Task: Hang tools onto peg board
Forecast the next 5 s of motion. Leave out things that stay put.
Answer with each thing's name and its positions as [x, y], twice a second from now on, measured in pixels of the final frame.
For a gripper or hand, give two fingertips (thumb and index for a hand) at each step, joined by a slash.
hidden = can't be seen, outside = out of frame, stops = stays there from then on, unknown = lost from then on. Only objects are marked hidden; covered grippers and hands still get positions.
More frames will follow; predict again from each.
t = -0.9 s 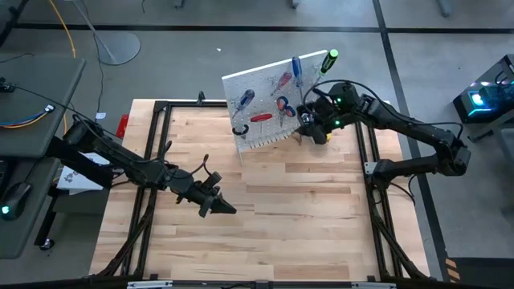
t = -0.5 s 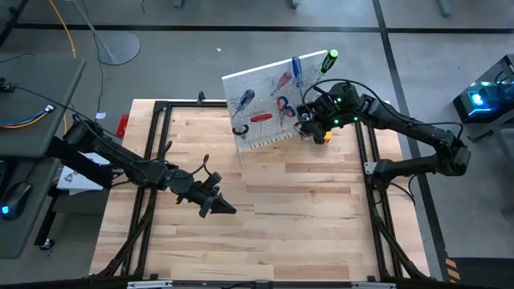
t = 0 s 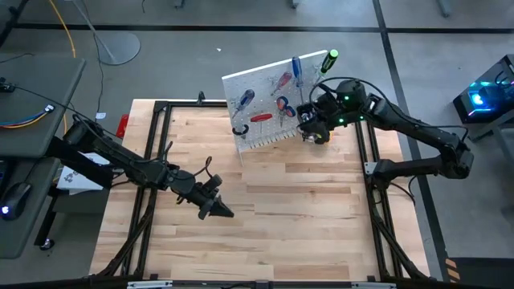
robot's left gripper: [233, 216]/[233, 216] [234, 209]/[234, 209] [239, 137]/[239, 137] [236, 122]/[236, 122] [230, 114]/[230, 114] [221, 101]/[221, 101] [216, 133]/[216, 133] [217, 161]/[217, 161] [212, 169]/[212, 169] stops
robot's right gripper: [300, 128]/[300, 126] [321, 142]/[321, 141] [316, 150]/[316, 150] [311, 153]/[311, 153] [310, 152]/[310, 152] [310, 152]/[310, 152] [326, 156]/[326, 156] [320, 148]/[320, 148] [320, 150]/[320, 150] [307, 161]/[307, 161] [310, 164]/[310, 164]

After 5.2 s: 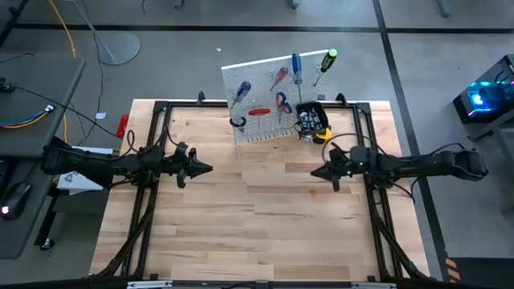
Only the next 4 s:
human hand: outside outside outside outside outside outside [5, 180]/[19, 178] [3, 186]/[18, 182] [1, 195]/[15, 186]
robot's left gripper: [213, 169]/[213, 169] [205, 167]/[205, 167] [199, 166]/[199, 166] [202, 172]/[202, 172] stops
robot's right gripper: [309, 172]/[309, 172] [315, 178]/[315, 178] [324, 166]/[324, 166] stops

